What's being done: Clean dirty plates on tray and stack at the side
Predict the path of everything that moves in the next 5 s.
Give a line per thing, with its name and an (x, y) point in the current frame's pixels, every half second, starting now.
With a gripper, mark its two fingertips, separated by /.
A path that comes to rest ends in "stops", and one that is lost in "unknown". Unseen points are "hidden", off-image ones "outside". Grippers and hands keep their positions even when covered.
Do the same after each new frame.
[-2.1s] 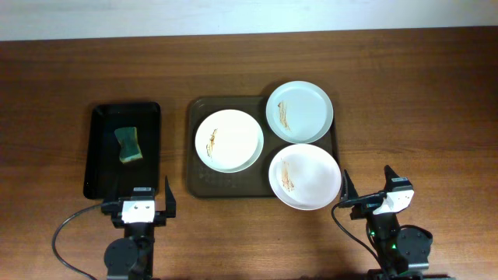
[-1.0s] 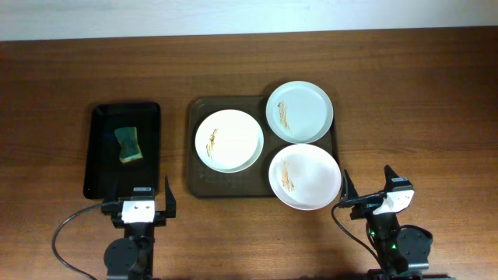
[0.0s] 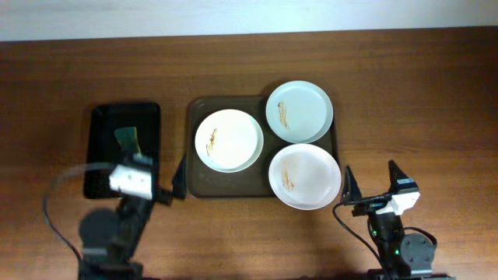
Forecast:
green and yellow sponge: (128, 145) (128, 145) (128, 145) (128, 145) (128, 145) (148, 134) (173, 121) (199, 133) (202, 139) (206, 145) (212, 148)
robot's left gripper: (137, 146)/(183, 157) (132, 100)/(172, 102) (122, 109)/(160, 104) (120, 119)/(158, 113) (113, 139)/(138, 130) (132, 147)/(132, 147) (175, 120)/(175, 120) (211, 140)/(211, 140) (220, 142)/(220, 142) (209, 144)/(209, 144) (198, 128)/(198, 128)
robot's right gripper: (348, 166)/(389, 162) (295, 125)/(324, 116) (249, 137)/(267, 137) (253, 140)/(263, 140) (255, 140)/(256, 140) stops

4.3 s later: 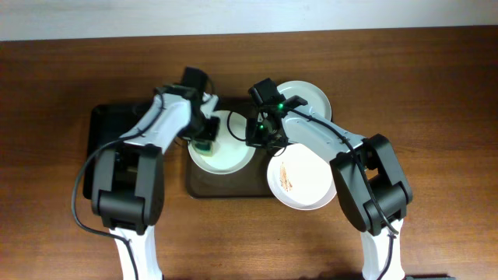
green and yellow sponge: (204, 143) (210, 147) (215, 150) (210, 141) (201, 153) (205, 154) (196, 117) (182, 111) (182, 111) (187, 105) (190, 103)
cream white plate: (222, 142) (223, 143) (224, 143) (224, 140) (222, 147) (225, 142) (223, 136) (243, 144) (249, 126) (360, 125) (384, 130)
robot's left gripper: (208, 134)/(208, 134) (207, 133)/(207, 133) (210, 131)/(210, 131) (221, 137)/(221, 137) (205, 138)/(205, 138) (215, 143)/(215, 143) (200, 108)/(200, 108) (183, 102)/(183, 102) (183, 101)/(183, 101) (187, 95)/(187, 95) (191, 92)/(191, 92)
robot's right gripper: (254, 142)/(254, 142) (253, 141)/(253, 141) (256, 143)/(256, 143) (256, 143)/(256, 143) (253, 144)/(254, 144) (257, 142)/(257, 142) (254, 142)/(254, 142) (276, 128)/(276, 128) (271, 121)/(271, 121) (429, 119)/(429, 119) (381, 118)/(401, 128)

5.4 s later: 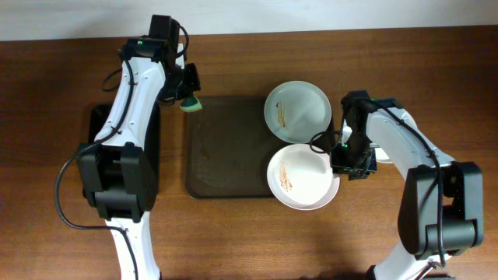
green and yellow sponge: (191, 103) (190, 107) (188, 114) (198, 128) (209, 142) (219, 156) (213, 157) (208, 159) (203, 161) (208, 148) (194, 116)
pale pink plate: (304, 177) (265, 174) (227, 157) (227, 153) (228, 149) (228, 145) (226, 150) (224, 156) (222, 161) (223, 152) (240, 149)
robot's left gripper: (191, 93)/(191, 93) (191, 96)/(191, 96) (190, 104)/(190, 104) (191, 113)/(191, 113) (209, 153)/(209, 153) (220, 151)/(220, 151) (225, 138)/(225, 138) (216, 134)/(216, 134) (207, 157)/(207, 157) (205, 139)/(205, 139) (188, 99)/(188, 99)
robot's right gripper: (336, 178)/(349, 179) (301, 171)/(301, 171) (250, 151)/(268, 154) (252, 157)/(252, 157) (256, 161)/(256, 161) (258, 157)/(258, 157) (258, 157)/(258, 157) (257, 156)/(257, 156) (255, 159)/(255, 159) (256, 157)/(256, 157) (263, 164)/(263, 164)

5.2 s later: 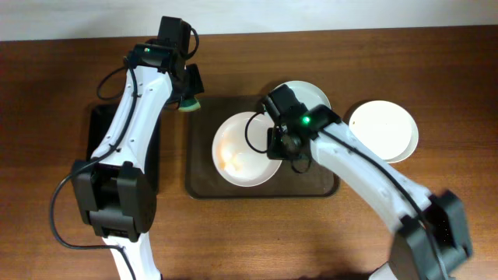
green and yellow sponge: (189, 103) (191, 103) (191, 103) (191, 104) (191, 105) (191, 105) (191, 106) (191, 105) (191, 104) (193, 108) (199, 116)
pale pink plate: (247, 149) (255, 119) (255, 115) (307, 112) (359, 109) (381, 115) (383, 124) (387, 129) (390, 135) stops
pale blue plate: (299, 112) (299, 112) (299, 112) (299, 112) (299, 112) (299, 112) (299, 112) (299, 113) (299, 114) (275, 132) (255, 144)
robot's left gripper: (186, 92)/(186, 92) (189, 92)/(189, 92) (189, 91)/(189, 91) (189, 92)/(189, 92) (190, 94)/(190, 94) (189, 95)/(189, 95) (189, 95)/(189, 95) (190, 94)/(190, 94) (190, 94)/(190, 94) (191, 95)/(191, 95) (193, 101)/(193, 101)
robot's right gripper: (283, 149)/(283, 149) (295, 127)/(295, 127) (288, 126)/(288, 126) (278, 140)/(278, 140) (409, 109)/(409, 109) (412, 131)/(412, 131) (404, 138)/(425, 150) (314, 115)/(333, 118) (323, 133)/(329, 134) (289, 149)/(301, 151) (286, 136)/(286, 136)

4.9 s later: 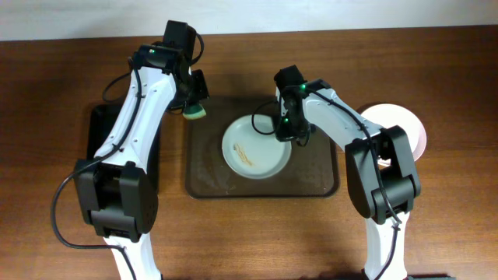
green and yellow sponge: (194, 110) (219, 136) (230, 150) (232, 150) (234, 150) (231, 149) (217, 142) (225, 140) (204, 126) (199, 116) (193, 107)
pale blue plate: (257, 146) (246, 137) (246, 136) (243, 137) (241, 138) (239, 140) (237, 140) (238, 137) (242, 134) (265, 123) (288, 112)
robot's left gripper: (193, 100)/(193, 100) (220, 126)/(220, 126) (233, 142)/(233, 142) (219, 133)/(219, 133) (218, 126)/(218, 126) (244, 139)/(244, 139) (217, 142)/(217, 142) (230, 133)/(230, 133) (198, 107)/(198, 107) (185, 98)/(185, 98) (190, 94)/(190, 94)
robot's right gripper: (286, 136)/(287, 136) (278, 141)/(278, 141) (278, 140)/(278, 140) (273, 142)/(273, 142) (271, 143)/(272, 143) (270, 144)/(271, 144) (270, 144)/(270, 144) (270, 144)/(270, 144) (270, 144)/(270, 144) (316, 130)/(316, 130) (327, 119)/(327, 119)

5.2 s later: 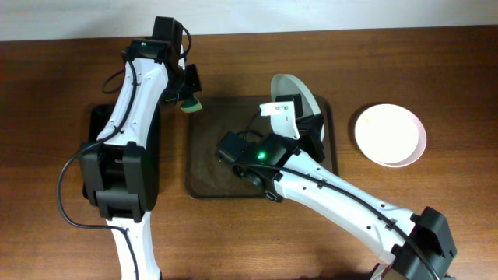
green and yellow sponge: (191, 103) (191, 103) (173, 115) (150, 131) (126, 148) stops
pale blue plate: (297, 107) (366, 100) (399, 114) (393, 124) (387, 135) stops
robot's left gripper: (190, 93)/(190, 93) (190, 93)/(190, 93) (190, 93)/(190, 93) (123, 126)/(123, 126) (101, 143)/(137, 127) (106, 142)/(141, 125) (106, 142)/(141, 125) (106, 142)/(141, 125) (100, 106)/(137, 91) (120, 170)/(163, 168) (116, 180)/(160, 178)
robot's right gripper: (322, 116)/(322, 116) (406, 116)/(406, 116) (404, 147)/(424, 163) (390, 112)/(418, 128) (388, 119)/(418, 133) (389, 125)/(438, 134) (347, 162)/(389, 157) (334, 175)/(373, 166) stops

